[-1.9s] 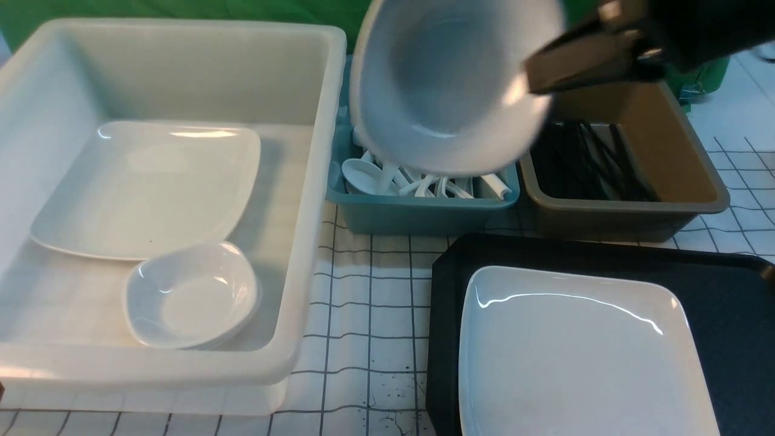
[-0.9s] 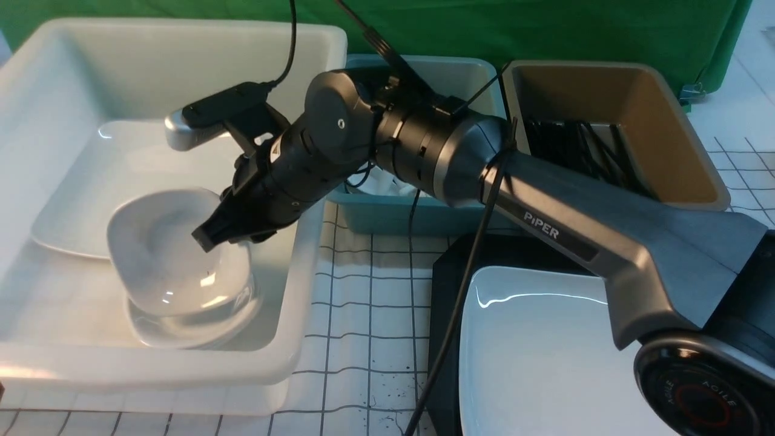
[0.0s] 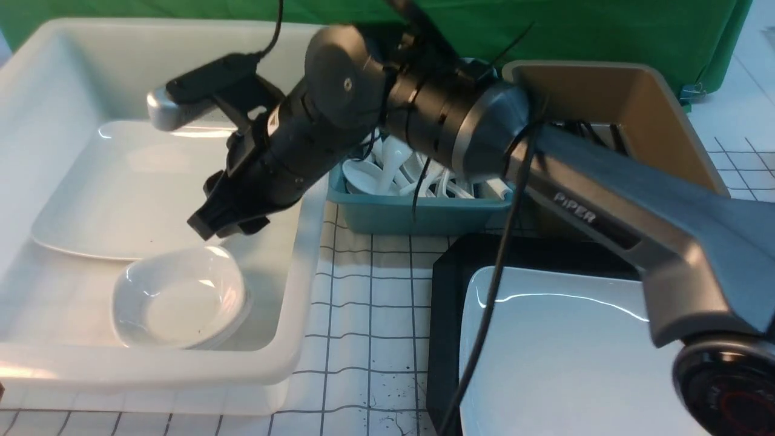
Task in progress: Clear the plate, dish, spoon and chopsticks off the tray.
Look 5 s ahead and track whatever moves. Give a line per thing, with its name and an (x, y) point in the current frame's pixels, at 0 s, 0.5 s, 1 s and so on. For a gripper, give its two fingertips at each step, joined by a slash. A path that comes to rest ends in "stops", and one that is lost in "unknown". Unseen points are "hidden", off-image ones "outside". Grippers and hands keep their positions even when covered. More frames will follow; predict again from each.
robot's right gripper: (225, 195)/(249, 176) outside outside outside outside outside outside outside outside (723, 432)/outside (758, 420)/outside

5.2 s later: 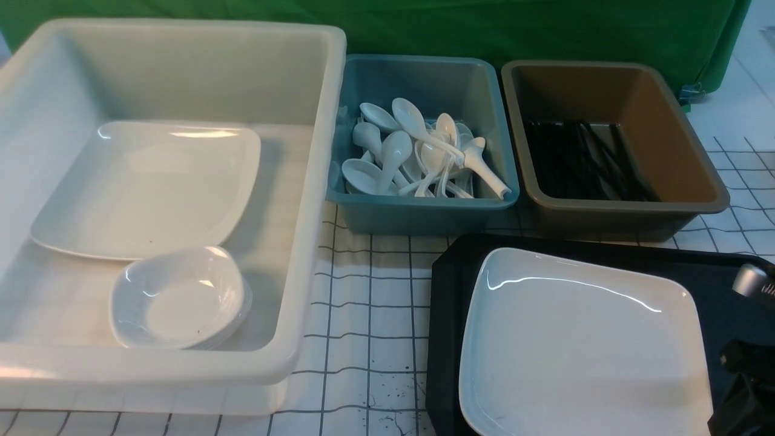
white square plate: (585, 352) (585, 352) (572, 346) (559, 346) (547, 346) (596, 333) (624, 323) (516, 176) (324, 83) (97, 48) (108, 68)
black tray: (620, 346) (620, 346) (616, 346) (600, 346) (584, 345) stops
robot's right gripper: (743, 414)/outside (697, 412)/(746, 423) (680, 402)/(712, 407) (681, 383)/(694, 384) (702, 381)/(709, 381) outside outside outside (491, 12)/(496, 16) (255, 6)/(261, 11) (228, 72)/(234, 77)

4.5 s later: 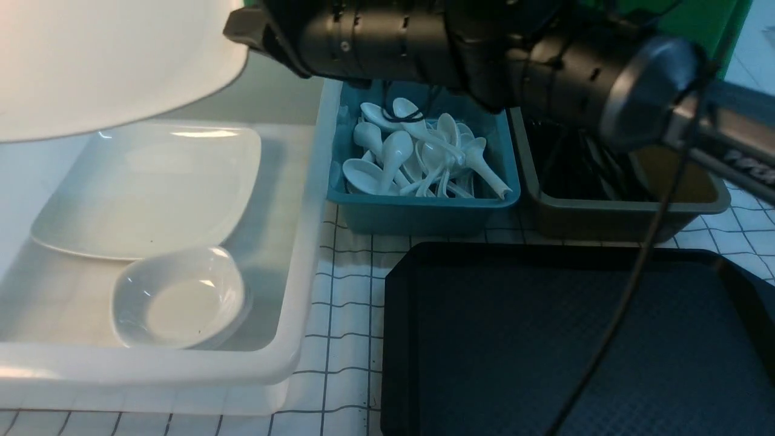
white square plate: (97, 48) (108, 68) (119, 87) (122, 109) (130, 149) (137, 184) stops
robot's right gripper: (255, 6)/(261, 11) (228, 72)/(234, 77) (236, 128)/(240, 133) (231, 125)/(241, 138) (218, 130)/(240, 146) (284, 44)/(296, 46) outside outside outside outside outside

